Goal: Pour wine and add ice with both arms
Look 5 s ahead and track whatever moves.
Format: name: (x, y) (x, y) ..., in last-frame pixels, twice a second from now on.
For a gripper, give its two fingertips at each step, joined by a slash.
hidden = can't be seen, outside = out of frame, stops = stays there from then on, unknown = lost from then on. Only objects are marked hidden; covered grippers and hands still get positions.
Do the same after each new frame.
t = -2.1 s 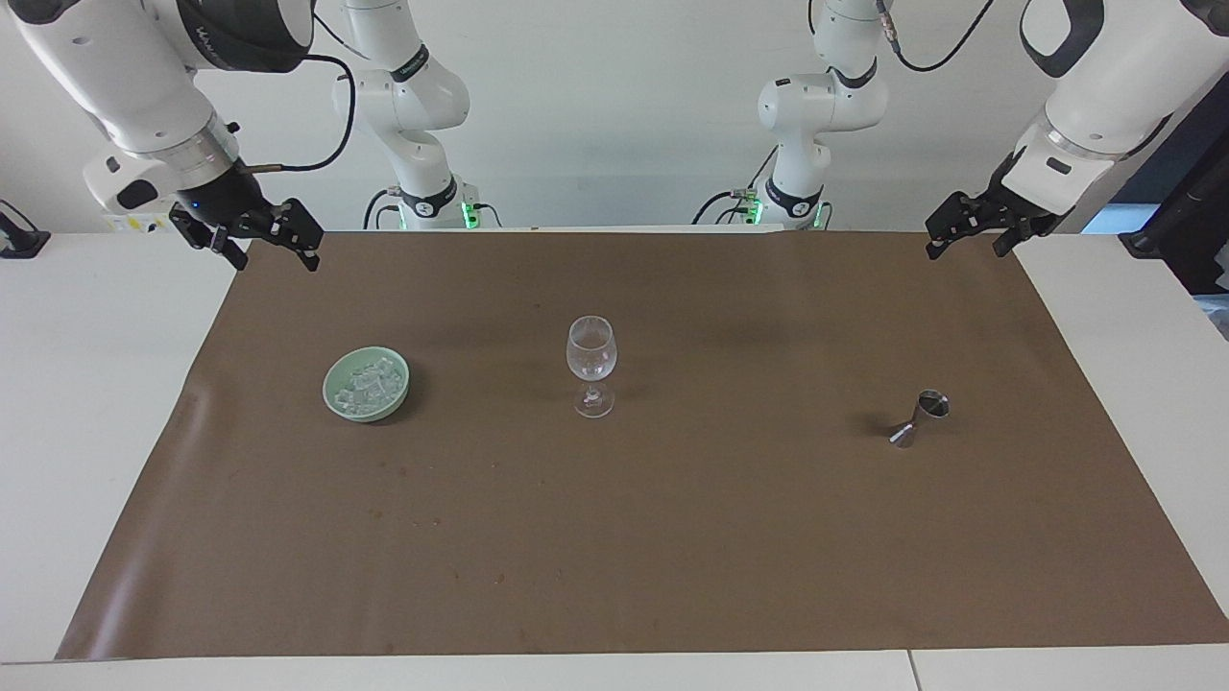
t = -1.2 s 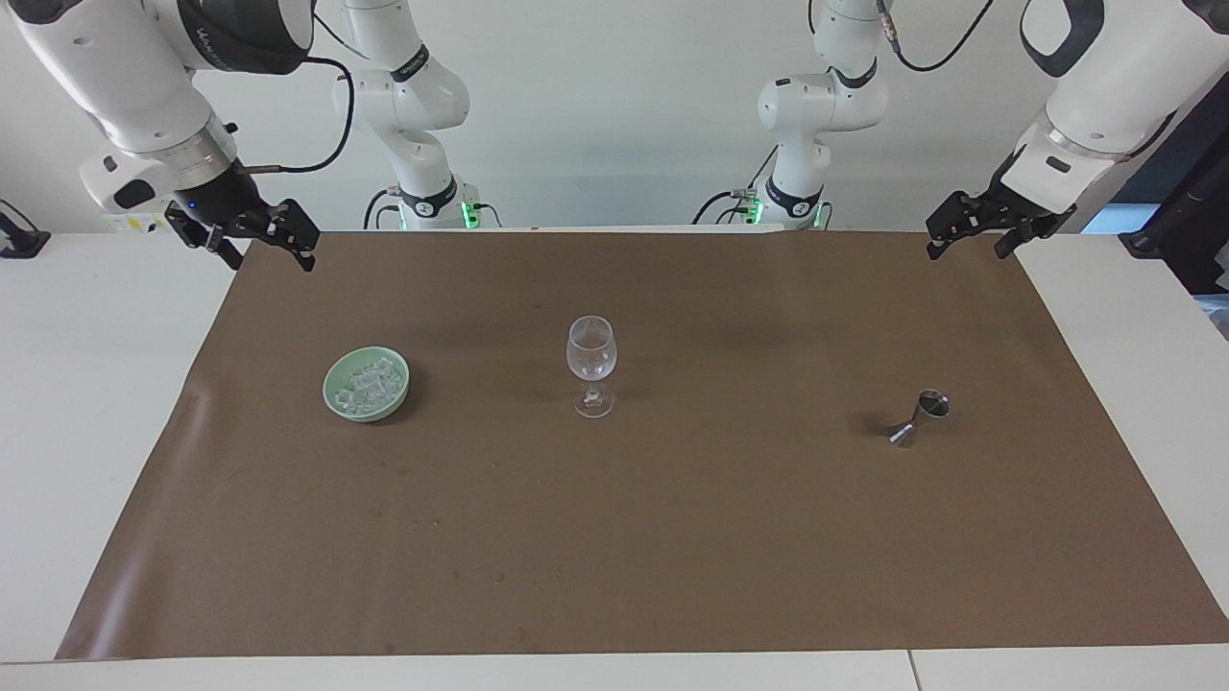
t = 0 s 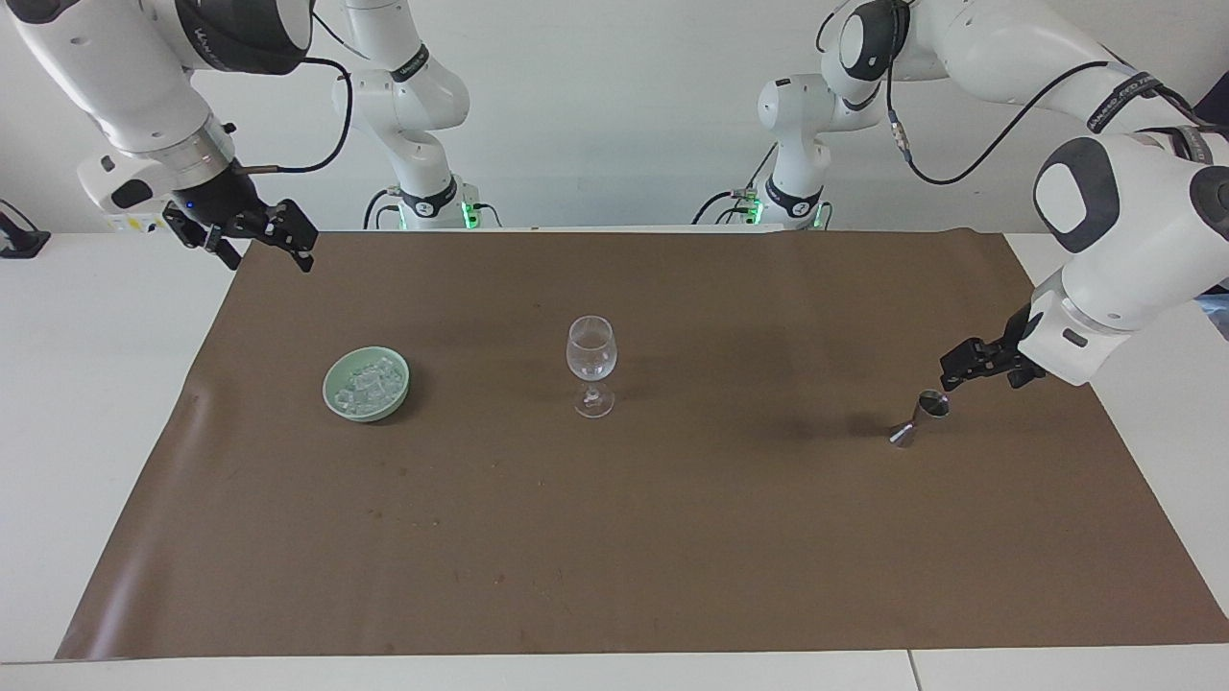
robot's left gripper: (949, 384)/(1011, 381) (957, 362)/(1001, 338) (952, 349)/(983, 317) (955, 344)/(983, 312) (947, 339)/(974, 308) (947, 336)/(972, 304) (939, 336)/(963, 305) (939, 342)/(951, 310) (960, 383)/(956, 340) (986, 411)/(968, 362) (969, 423)/(945, 375)

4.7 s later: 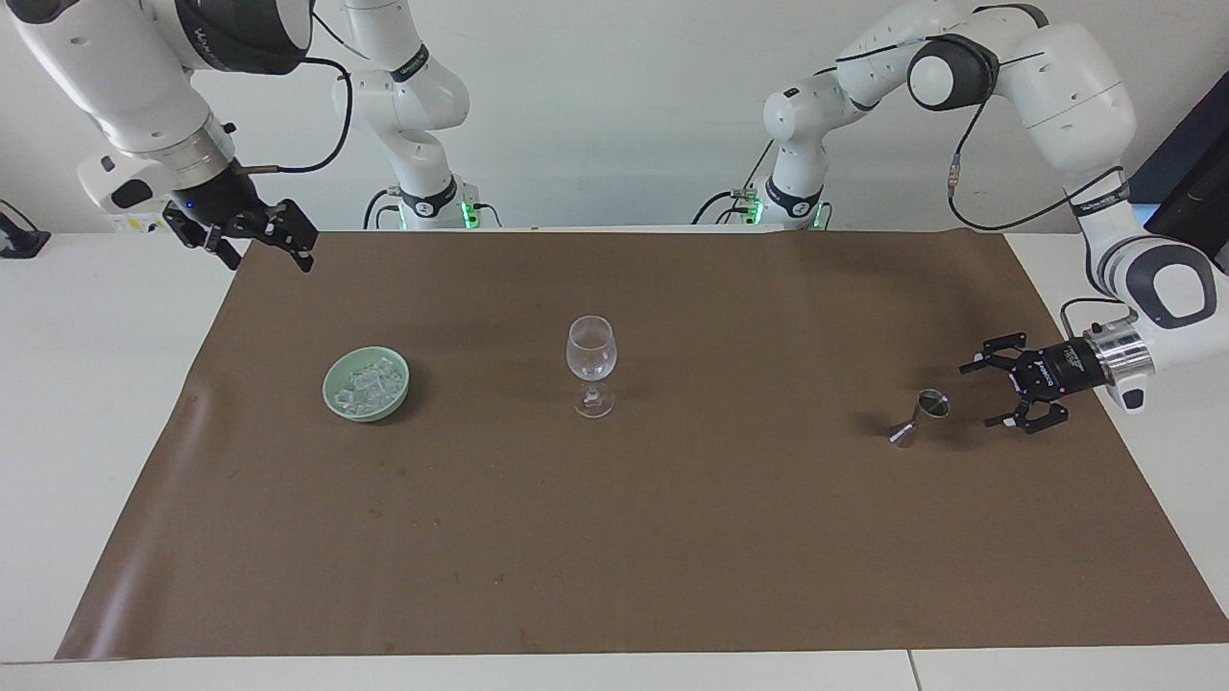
metal jigger: (918, 418) (918, 418) (918, 418) (918, 418) (918, 418) (918, 418) (918, 420) (922, 418) (915, 390) (870, 334) (786, 297)
robot's left gripper: (985, 422)/(962, 374) (959, 422)/(933, 374) (953, 427)/(920, 382) (944, 442)/(906, 399) (937, 440)/(899, 398) (928, 441)/(891, 400) (914, 431)/(903, 420) (911, 439)/(901, 430) (928, 414)/(917, 404) (863, 344)/(855, 333) (778, 309)/(773, 297)

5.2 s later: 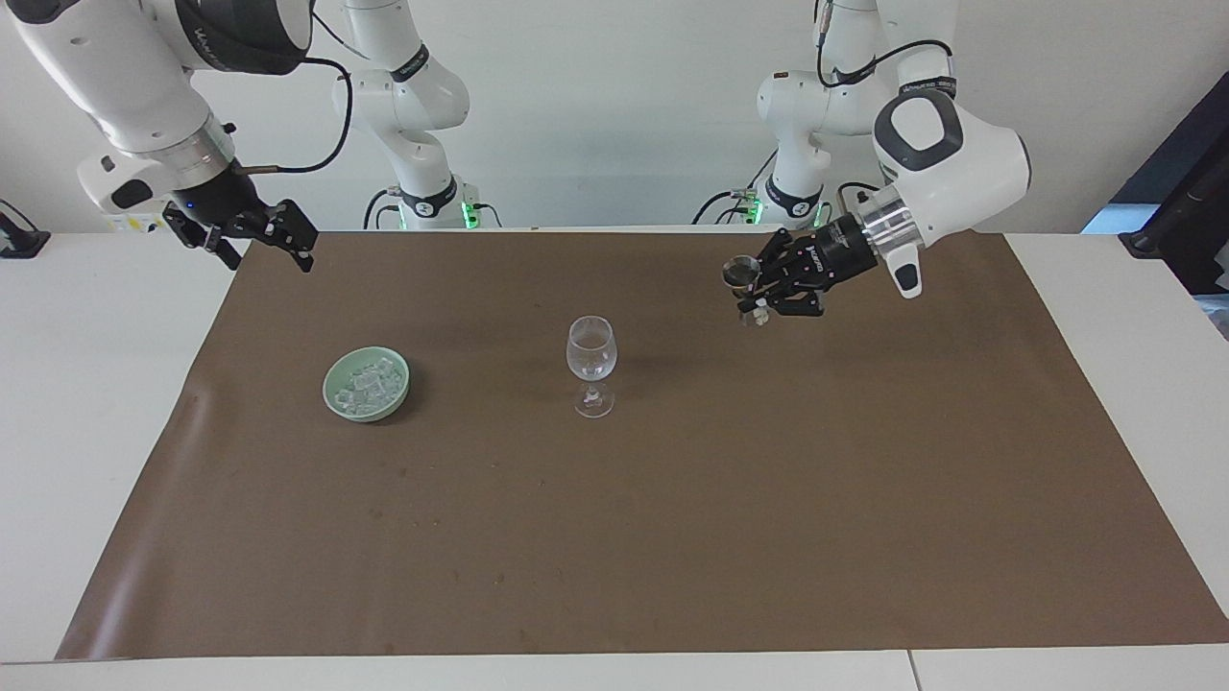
metal jigger: (749, 290) (687, 308) (654, 320) (646, 325) (643, 326) (643, 326) (638, 321) (635, 333) (633, 328) (633, 324) (644, 325)
robot's left gripper: (740, 308)/(736, 297) (683, 327)/(678, 316) (655, 338)/(652, 328) (638, 337)/(637, 328) (646, 341)/(645, 333) (643, 340)/(644, 332) (641, 337)/(643, 330) (640, 349)/(642, 342) (636, 343)/(639, 336) stops

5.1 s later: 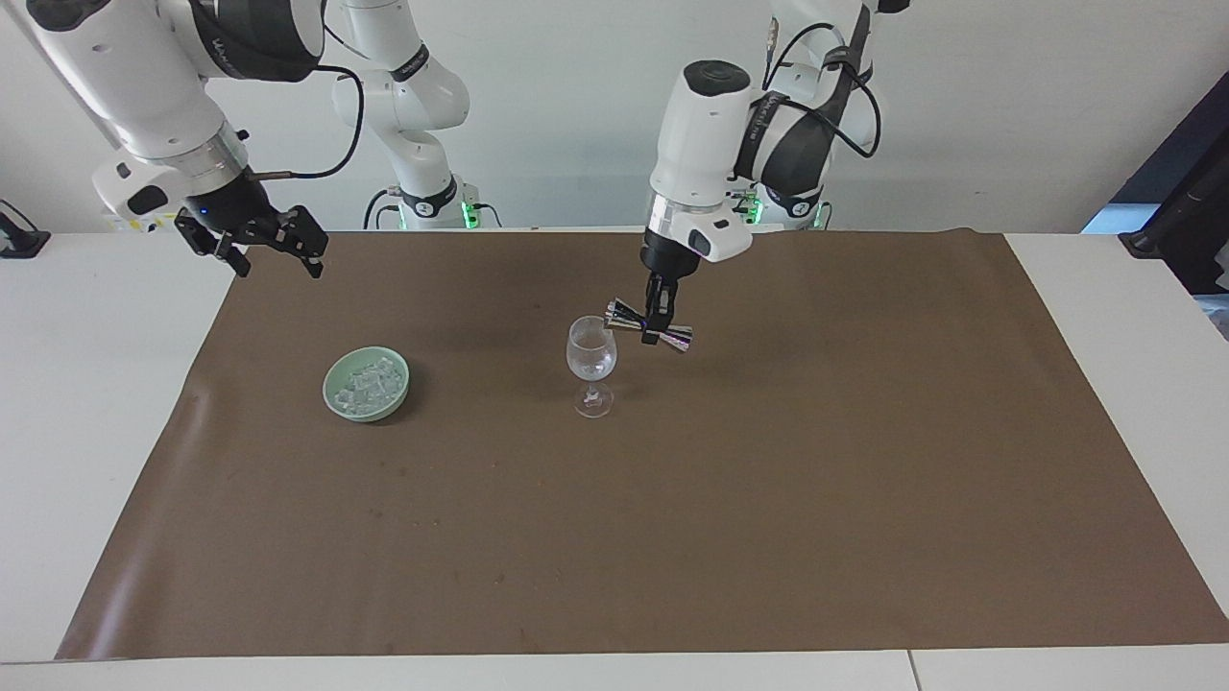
metal jigger: (649, 326) (713, 349) (841, 372) (916, 396) (929, 403) (916, 401) (914, 401) stops
robot's left gripper: (648, 341)/(648, 332) (708, 367)/(705, 356) (835, 391)/(827, 380) (917, 415)/(905, 406) (930, 424)/(918, 416) (910, 418)/(898, 411) (918, 421)/(906, 414) (907, 418)/(895, 411) (929, 422)/(881, 393) (920, 410)/(876, 377) (932, 394)/(894, 360)
robot's right gripper: (248, 270)/(315, 271) (279, 314)/(342, 312) (310, 370)/(370, 365) (333, 387)/(380, 381) (344, 392)/(388, 385) (341, 392)/(384, 382) (342, 395)/(384, 384) (348, 394)/(385, 384) (351, 394)/(385, 385) (362, 393)/(380, 388) (364, 392)/(378, 388)

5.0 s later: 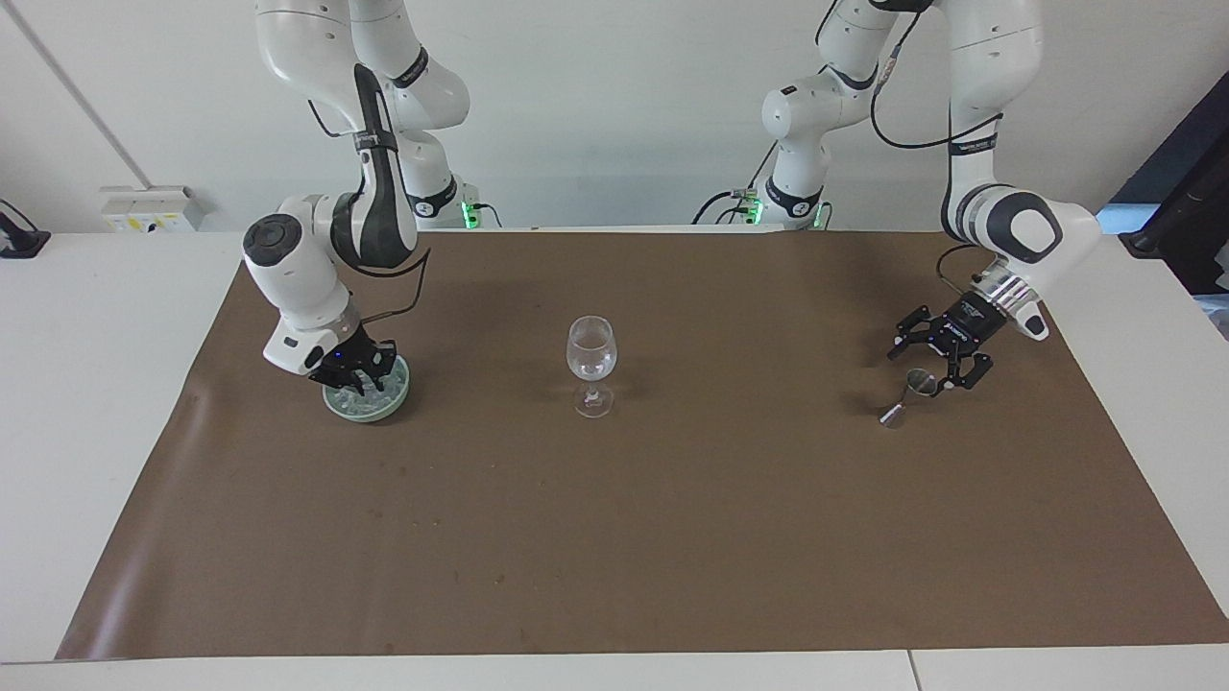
clear ice cube: (369, 390) (364, 382) (399, 351) (504, 310) (580, 310) (598, 319) (591, 322) (590, 336) (592, 359) stops
robot's left gripper: (932, 394)/(894, 360) (1004, 383)/(975, 348) (1060, 364)/(1038, 328) (1001, 356)/(1013, 323) (949, 302)/(996, 288) (948, 267)/(1005, 261) (930, 241)/(989, 239) (932, 249)/(991, 246) stops
robot's right gripper: (364, 392)/(378, 388) (352, 389)/(367, 384) (377, 352)/(394, 348) (499, 306)/(517, 304) (589, 313)/(606, 311) (589, 326)/(605, 325) (581, 323)/(597, 322) (580, 323)/(599, 321) (574, 318)/(599, 317) (498, 305)/(551, 308) (346, 262)/(415, 267)

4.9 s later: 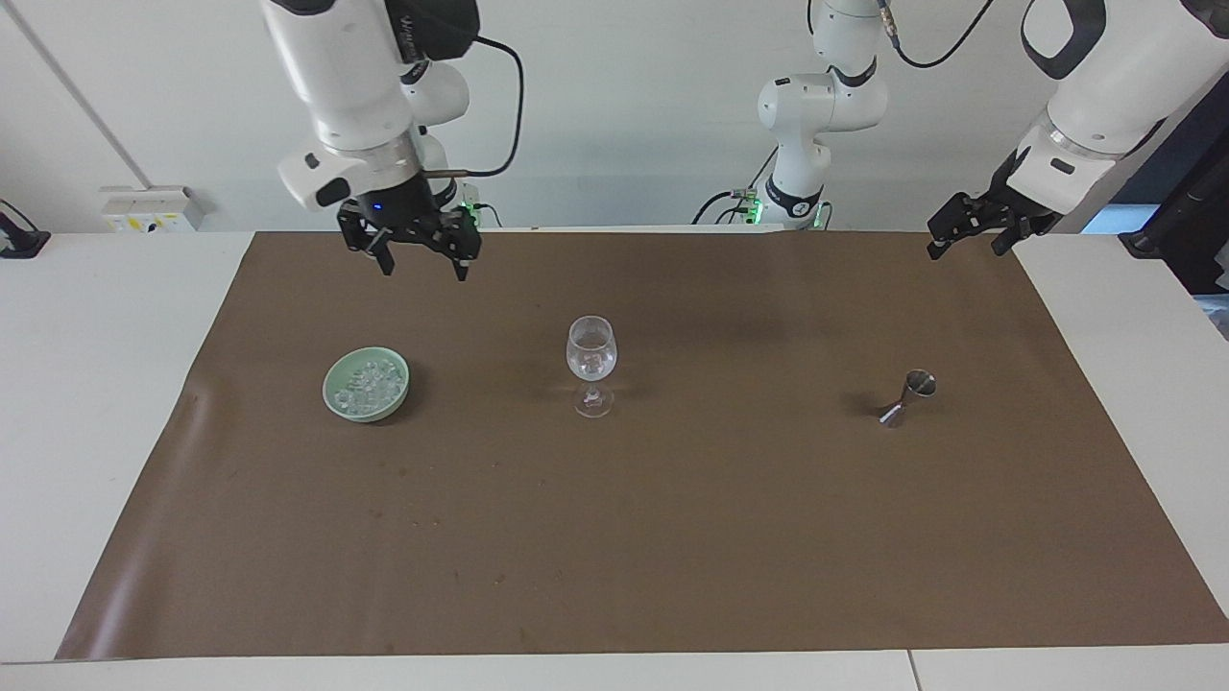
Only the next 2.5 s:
robot's right gripper: (393, 271)/(461, 277) (266, 259)/(335, 262) (221, 245)/(291, 248) (217, 241)/(285, 245) stops

